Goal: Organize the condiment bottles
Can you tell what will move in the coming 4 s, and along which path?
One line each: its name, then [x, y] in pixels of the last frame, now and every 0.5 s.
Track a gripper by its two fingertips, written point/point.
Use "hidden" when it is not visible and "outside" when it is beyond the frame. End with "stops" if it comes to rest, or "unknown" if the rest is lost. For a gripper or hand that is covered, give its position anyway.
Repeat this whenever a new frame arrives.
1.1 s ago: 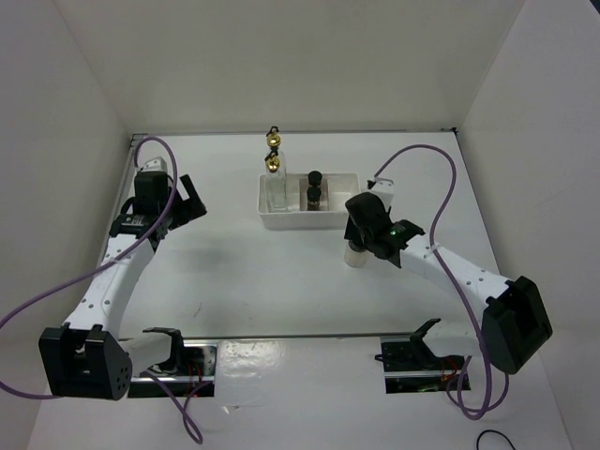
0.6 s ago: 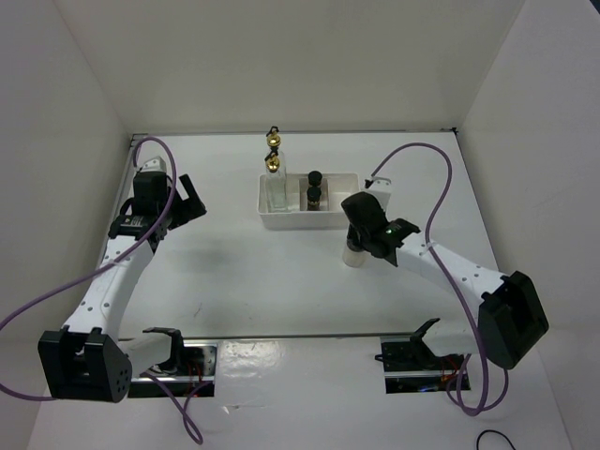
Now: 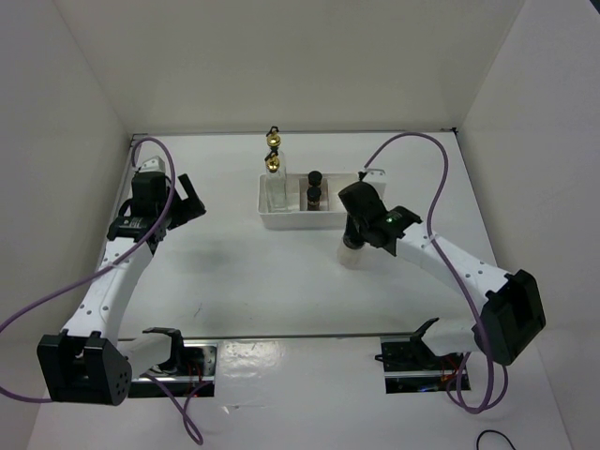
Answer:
white bottle with black cap: [352, 248] [351, 216] [355, 191] [348, 178] [343, 184] [341, 191] stops
robot's left gripper: [172, 217]/[202, 205] [172, 218]/[201, 206] [171, 218]/[200, 205] [169, 218]/[198, 205] [171, 219]/[200, 206] [170, 211]/[199, 198] [170, 210]/[199, 198] [173, 210]/[202, 198] [184, 203]/[213, 194]
robot's right gripper: [352, 224]/[361, 225] [348, 188]/[357, 189] [361, 163]/[370, 164] [349, 152]/[357, 152] [342, 160]/[350, 160] [340, 170]/[347, 170] [334, 169]/[354, 169] [335, 151]/[365, 152] [360, 147]/[394, 155]

